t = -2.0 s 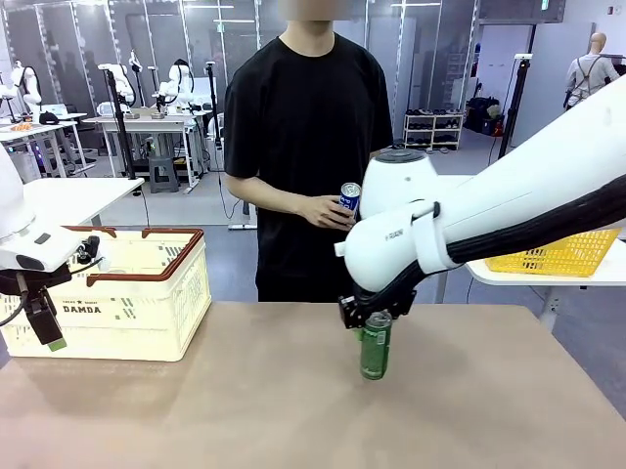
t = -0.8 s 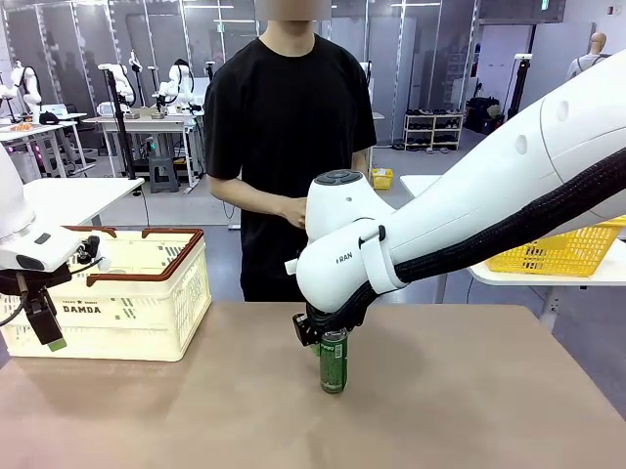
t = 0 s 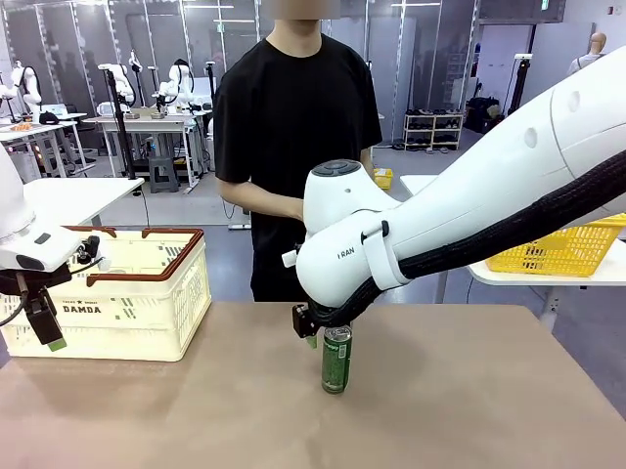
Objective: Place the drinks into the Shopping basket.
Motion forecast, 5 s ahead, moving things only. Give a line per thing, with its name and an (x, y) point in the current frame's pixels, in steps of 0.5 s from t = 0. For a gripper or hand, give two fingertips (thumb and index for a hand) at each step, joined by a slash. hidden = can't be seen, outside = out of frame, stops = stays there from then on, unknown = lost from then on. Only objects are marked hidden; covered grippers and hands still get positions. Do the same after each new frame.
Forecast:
blue Pocari Sweat can: hidden hidden hidden (336, 210) (335, 211) (336, 214) (346, 243) (361, 293) (359, 315) (358, 327) (358, 327)
hand on the left: (333, 202)/(343, 217) (338, 201)/(350, 216) (334, 202)/(346, 216) (329, 202)/(342, 216) (328, 203)/(340, 217) (329, 205)/(341, 220) (338, 230)/(349, 248) (351, 275)/(359, 297) (350, 293)/(344, 316) (347, 283)/(341, 289) (318, 295)/(311, 300)
hand on the right: outside outside outside (363, 267)/(367, 272) (361, 266)/(365, 271) (362, 267)/(366, 272) (366, 264)/(369, 269) (371, 258)/(374, 263) (373, 255)/(375, 260) (384, 256)/(387, 261) (401, 264)/(407, 269)
robot's left gripper: (58, 346)/(49, 311) (58, 346)/(49, 311) (58, 346)/(49, 311) (58, 346)/(49, 311) (58, 346)/(49, 311) (64, 341)/(57, 305) (138, 293)/(142, 252) (229, 254)/(243, 216) (245, 267)/(264, 233) (239, 272)/(258, 238) (201, 305)/(219, 270)
robot's right gripper: (347, 329)/(313, 343) (375, 317)/(340, 333) (451, 329)/(414, 344) (538, 345)/(496, 352) (557, 350)/(513, 354) stops

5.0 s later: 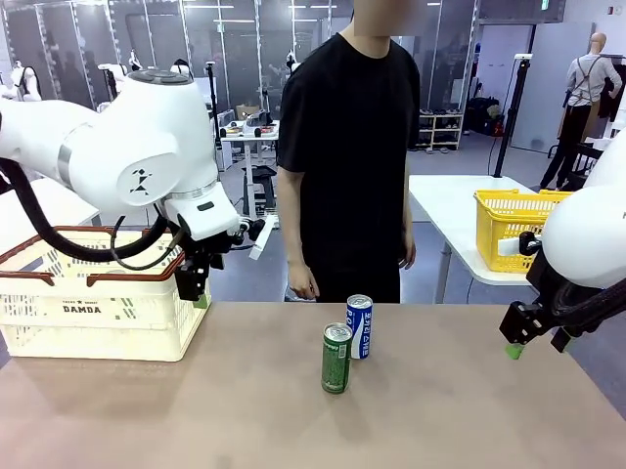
hand on the left: (318, 295)/(311, 300) (330, 295)/(323, 300) (314, 297)/(307, 301) (285, 297)/(277, 300) (267, 297)/(260, 300) (259, 297)/(252, 300) (266, 298)/(259, 301) (287, 298)/(280, 301) (308, 299)/(301, 302) (321, 299)/(314, 303) (323, 299)/(316, 304)
hand on the right: (401, 264)/(407, 269) (406, 266)/(409, 271) (402, 269)/(408, 276) (387, 273)/(393, 279) (370, 269)/(374, 275) (356, 263)/(359, 269) (362, 262)/(365, 268) (400, 228)/(401, 234) (438, 194)/(437, 201) (511, 196)/(523, 197) (526, 215)/(540, 217)
robot's left gripper: (201, 305)/(219, 270) (203, 306)/(221, 270) (232, 291)/(251, 256) (310, 291)/(330, 258) (322, 293)/(338, 263) (322, 293)/(339, 262) (332, 305)/(344, 275) (345, 320)/(346, 291) (346, 326)/(342, 296) stops

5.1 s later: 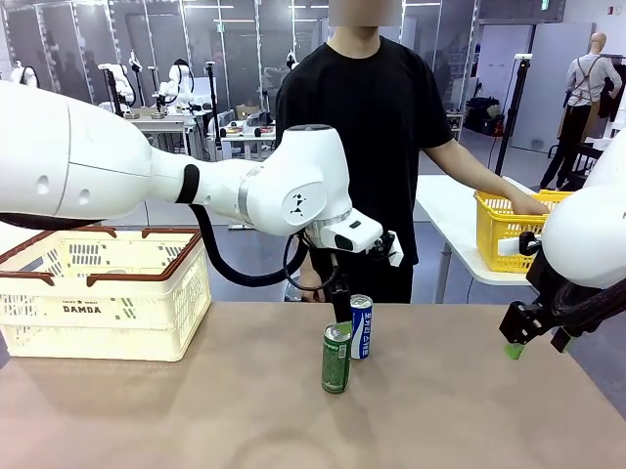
blue Pocari Sweat can: hidden (535, 228) (535, 193) (486, 173) (436, 204) (394, 249) (378, 252) hidden hidden hidden hidden
hand on the left: (324, 299)/(317, 304) (323, 299)/(315, 304) (320, 299)/(312, 304) (317, 299)/(309, 304) (305, 294)/(297, 300) (285, 292)/(277, 297) (275, 292)/(268, 297) (267, 292)/(260, 297) (261, 293)/(254, 298) (255, 294)/(248, 299) (252, 294)/(245, 299)
hand on the right: (529, 219)/(544, 221) (526, 214)/(548, 213) (525, 181)/(550, 173) (481, 172)/(505, 156) (423, 202)/(450, 191) (392, 254)/(406, 257) (374, 255)/(386, 258) (370, 255)/(380, 259) outside outside outside
robot's left gripper: (346, 331)/(342, 302) (348, 339)/(344, 311) (344, 349)/(339, 321) (345, 353)/(340, 326) (346, 356)/(342, 329) (342, 359)/(338, 332) (341, 359)/(337, 332) (341, 359)/(337, 332) (344, 362)/(339, 334) (343, 370)/(336, 340) (340, 369)/(335, 346)

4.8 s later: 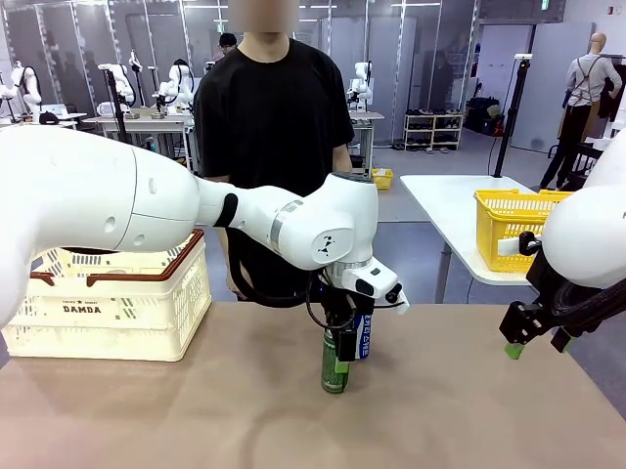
green drink can: (336, 359) (336, 359) (335, 359) (294, 354) (245, 340) (199, 325) (183, 325) (183, 326) (185, 325) (155, 286) (110, 235)
robot's left gripper: (340, 370)/(334, 344) (340, 367)/(336, 353) (339, 369)/(335, 349) (298, 364)/(296, 344) (249, 352)/(251, 332) (199, 336)/(203, 314) (177, 337)/(183, 313) (180, 339)/(186, 316) (182, 336)/(188, 313) (147, 294)/(155, 273) (106, 244)/(110, 229)

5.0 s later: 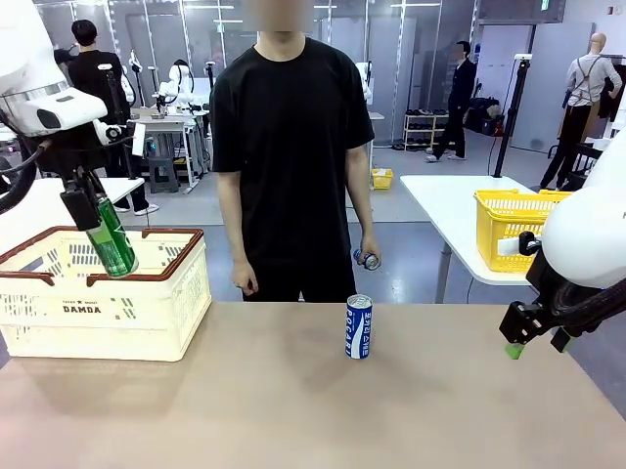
green drink can: (110, 235) (114, 234) (119, 234) (104, 222) (77, 236) (66, 245) (68, 248) (72, 255) (79, 270) (82, 284) (83, 291)
robot's left gripper: (106, 244)/(110, 229) (115, 241)/(116, 227) (119, 242)/(119, 228) (112, 223)/(107, 213) (84, 239)/(74, 233) (75, 245)/(62, 239) (75, 246)/(63, 241) (79, 256)/(65, 250) (92, 272)/(77, 266) (97, 284)/(81, 277) (97, 293)/(80, 288)

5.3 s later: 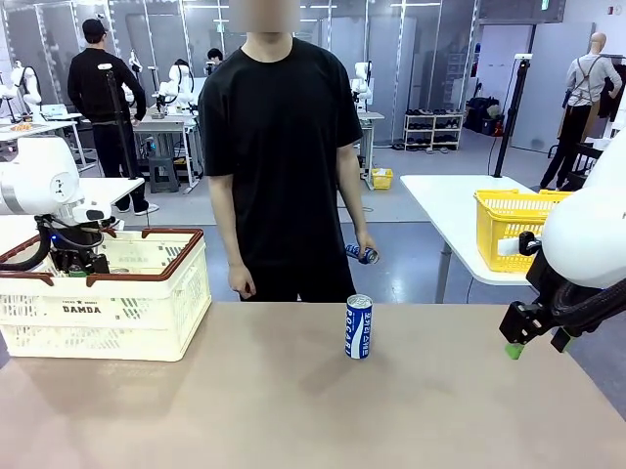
green drink can: (82, 294) (78, 294) (70, 295) (70, 297) stops
blue Pocari Sweat can: (361, 254) (362, 255) (369, 261) (381, 268) (392, 271) (403, 274) (413, 277) (418, 279) (421, 280) (421, 280) (412, 275)
hand on the left: (254, 293)/(246, 297) (253, 291)/(246, 296) (256, 288)/(247, 292) (263, 288)/(256, 291) (273, 289)/(265, 292) (283, 290)/(275, 294) (291, 292)/(283, 296) (295, 294)/(287, 297) (297, 294)/(289, 296) (297, 294)/(289, 296) (292, 296)/(284, 299)
hand on the right: (360, 257)/(377, 262) (360, 258)/(377, 263) (367, 264)/(384, 269) (378, 272)/(395, 277) (387, 274)/(405, 281) (397, 277)/(416, 285) (407, 280)/(425, 288) (412, 282)/(431, 290) (415, 281)/(433, 290) (417, 280)/(434, 290) (412, 276)/(426, 286)
robot's left gripper: (97, 293)/(80, 288) (94, 293)/(76, 289) (84, 292)/(66, 288) (86, 296)/(68, 291) (88, 299)/(70, 294) (92, 298)/(66, 290) (87, 291)/(60, 283) (77, 272)/(50, 263) (70, 255)/(44, 244) stops

